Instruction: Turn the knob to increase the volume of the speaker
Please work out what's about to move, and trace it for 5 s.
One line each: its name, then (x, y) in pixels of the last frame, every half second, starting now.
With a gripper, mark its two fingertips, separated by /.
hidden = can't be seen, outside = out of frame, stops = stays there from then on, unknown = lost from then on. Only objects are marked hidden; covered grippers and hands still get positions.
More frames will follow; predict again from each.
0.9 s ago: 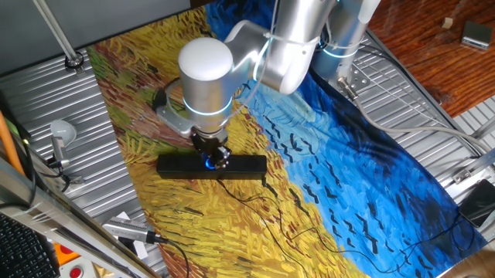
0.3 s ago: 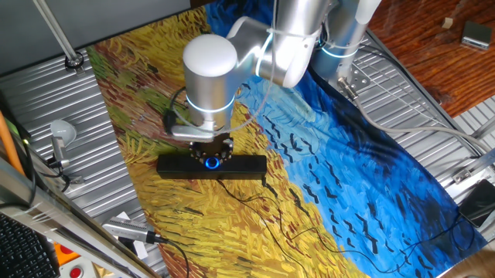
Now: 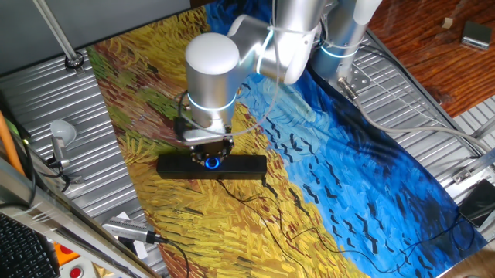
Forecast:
gripper: (218, 160)/(205, 163) (217, 159)/(206, 166) (216, 159)/(208, 166) (215, 161)/(209, 165) (216, 161)/(209, 164) (216, 162)/(208, 163) (216, 163)/(208, 162) (215, 164)/(209, 161) (215, 166)/(209, 160) (216, 169)/(207, 155) (219, 168)/(201, 149)

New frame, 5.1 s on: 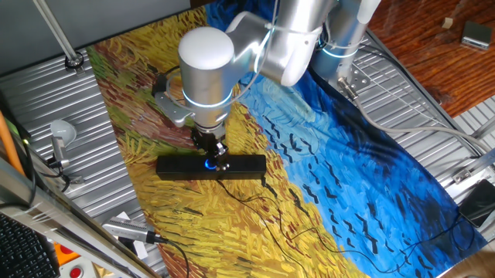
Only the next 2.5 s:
gripper: (219, 168)/(201, 149) (214, 161)/(196, 150) (210, 159)/(195, 152) (204, 158)/(200, 155) (195, 135)/(195, 135) (193, 126)/(193, 126)

